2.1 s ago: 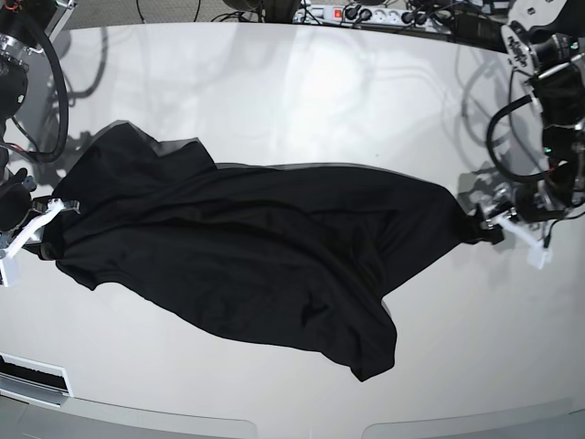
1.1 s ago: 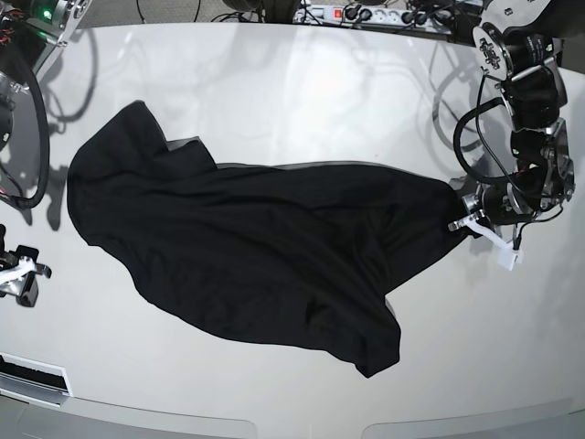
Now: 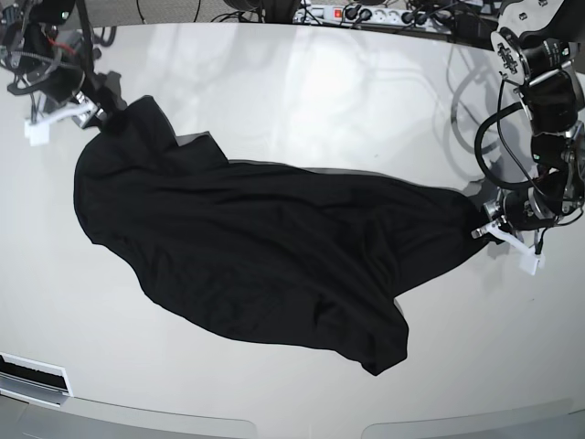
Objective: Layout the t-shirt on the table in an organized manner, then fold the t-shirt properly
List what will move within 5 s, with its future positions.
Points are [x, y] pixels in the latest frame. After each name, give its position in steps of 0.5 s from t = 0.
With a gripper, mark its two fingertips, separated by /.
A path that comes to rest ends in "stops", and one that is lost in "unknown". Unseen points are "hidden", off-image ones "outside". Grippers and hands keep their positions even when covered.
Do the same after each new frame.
black t-shirt: [263, 244] [263, 244] [268, 247] [275, 248] [279, 246] [290, 228] [294, 214] [285, 254] [276, 286] [282, 243] [268, 288]
robot's left gripper: [478, 233]/[477, 233] [478, 233]/[477, 233] [484, 277]/[484, 278] [526, 320]/[526, 321] [564, 333]/[564, 333] [532, 211]/[531, 211] [519, 156]/[519, 157] [526, 219]/[525, 219] outside [488, 273]/[488, 273] [474, 190]/[474, 190]
robot's right gripper: [122, 138]/[108, 128] [135, 149]/[132, 147] [103, 166]/[103, 166] [83, 210]/[81, 211] [92, 199]/[90, 200] [94, 195]/[93, 196] [95, 190]/[94, 191] [93, 175]/[92, 176] [26, 342]/[24, 343] [94, 171]/[92, 172] [109, 166]/[108, 167]

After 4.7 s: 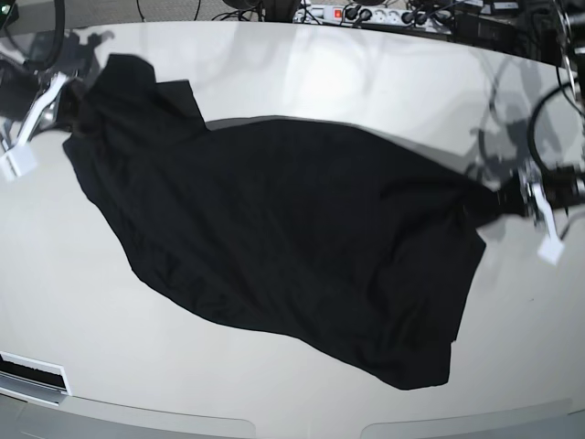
black t-shirt: [283, 229] [261, 317] [252, 342] [264, 271] [276, 199] [283, 186] [280, 180] [279, 168] [280, 151] stops
robot's left gripper: [479, 216]/[479, 216] [499, 343]/[499, 343] [520, 327]/[519, 327] [512, 222]/[512, 222] [513, 125]/[512, 125] [508, 76]/[507, 75] [501, 88]/[500, 87] [508, 91]/[508, 91] [508, 32]/[508, 32] [517, 41]/[503, 38] [524, 96]/[518, 94]
robot's right gripper: [101, 133]/[100, 134] [52, 315]/[51, 316] [82, 223]/[81, 224] [100, 178]/[98, 179] [97, 109]/[96, 109] [95, 100]/[94, 100] [94, 69]/[93, 69] [102, 37]/[100, 38] [100, 13]/[99, 14] [115, 1]/[91, 18] [111, 9]/[86, 31]

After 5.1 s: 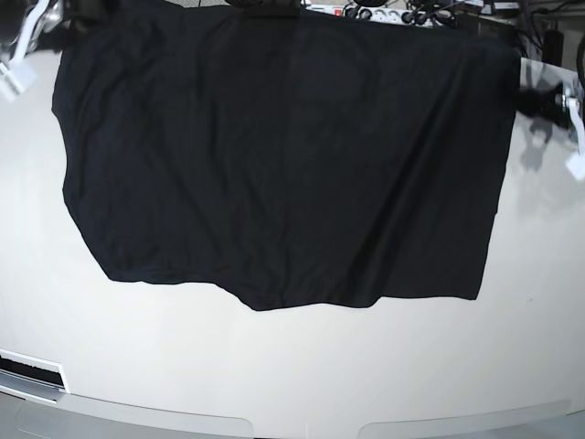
black t-shirt: [282, 154] [282, 154] [284, 154] [286, 154] [286, 154] [286, 149] [285, 145] [285, 145] [285, 145] [291, 146] [303, 140]
robot's left gripper: [523, 112]/[523, 112] [494, 189]/[493, 189] [447, 189]/[447, 189] [467, 191]/[467, 191] [460, 180]/[460, 180] [460, 160]/[460, 160] [481, 140]/[480, 140] [475, 150]/[475, 150] stops
robot's right gripper: [103, 27]/[77, 50] [65, 136]/[64, 137] [102, 176]/[101, 177] [121, 178]/[120, 179] [126, 156]/[125, 156] [130, 99]/[129, 100] [108, 123]/[106, 123] [114, 214]/[88, 220] [126, 230]/[105, 228] [134, 241]/[132, 242] [156, 176]/[153, 178]

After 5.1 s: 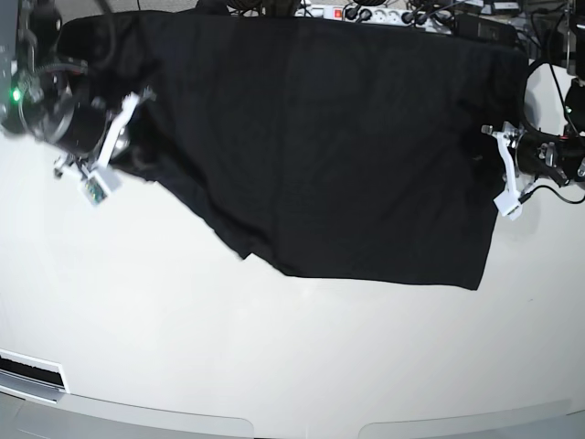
black t-shirt: [306, 138] [321, 135] stops
robot's right gripper: [166, 159]/[163, 161] [225, 81]/[206, 105] [201, 154]/[173, 172] [237, 162]/[221, 171] [225, 178]/[217, 184] [224, 175]/[220, 177] [221, 174]/[200, 184] [236, 173]/[215, 184] [226, 180]/[225, 180] [226, 174]/[217, 178] [225, 210]/[222, 212]

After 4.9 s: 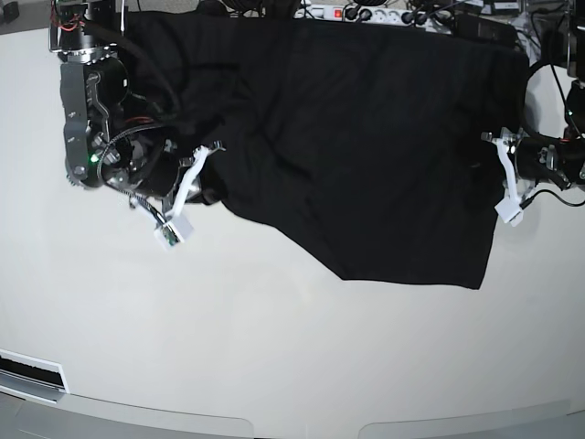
black t-shirt: [323, 136] [319, 138] [319, 138] [319, 138] [311, 143] [296, 149] [287, 151] stops
robot's left gripper: [471, 159]/[471, 158] [471, 159]/[471, 159] [471, 159]/[471, 158] [471, 159]/[471, 158] [470, 148]/[470, 148] [470, 149]/[470, 149] [473, 145]/[473, 145] [473, 146]/[473, 146] [476, 150]/[476, 150] [475, 156]/[474, 155] [475, 155]/[474, 155]
robot's right gripper: [225, 200]/[222, 202] [216, 212]/[212, 214] [221, 200]/[198, 211] [214, 201]/[212, 202] [206, 236]/[204, 238] [147, 290]/[145, 291] [138, 312]/[136, 313] [93, 359]/[68, 361] [154, 248]/[138, 254] [146, 204]/[129, 207] [157, 208]/[135, 211]

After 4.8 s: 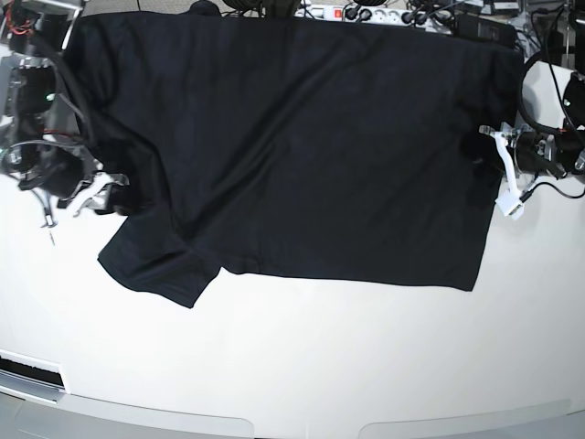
black t-shirt: [285, 150] [283, 150] [281, 151] [278, 151] [275, 152] [272, 152] [272, 152] [274, 156] [276, 166] stops
robot's left gripper: [475, 156]/[474, 155] [475, 155]/[474, 155] [475, 155]/[475, 155] [475, 154]/[474, 154] [475, 154]/[475, 154] [483, 177]/[482, 177] [460, 195]/[460, 195] [439, 214]/[439, 213] [453, 266]/[453, 265] [461, 285]/[461, 284] [447, 174]/[447, 174]
robot's right gripper: [146, 209]/[125, 212] [161, 208]/[141, 211] [127, 227]/[126, 227] [97, 230]/[95, 231] [71, 278]/[63, 279] [79, 282]/[77, 282] [124, 172]/[123, 173] [135, 182]/[134, 183] [111, 244]/[110, 244] [126, 252]/[125, 252] [141, 157]/[140, 157]

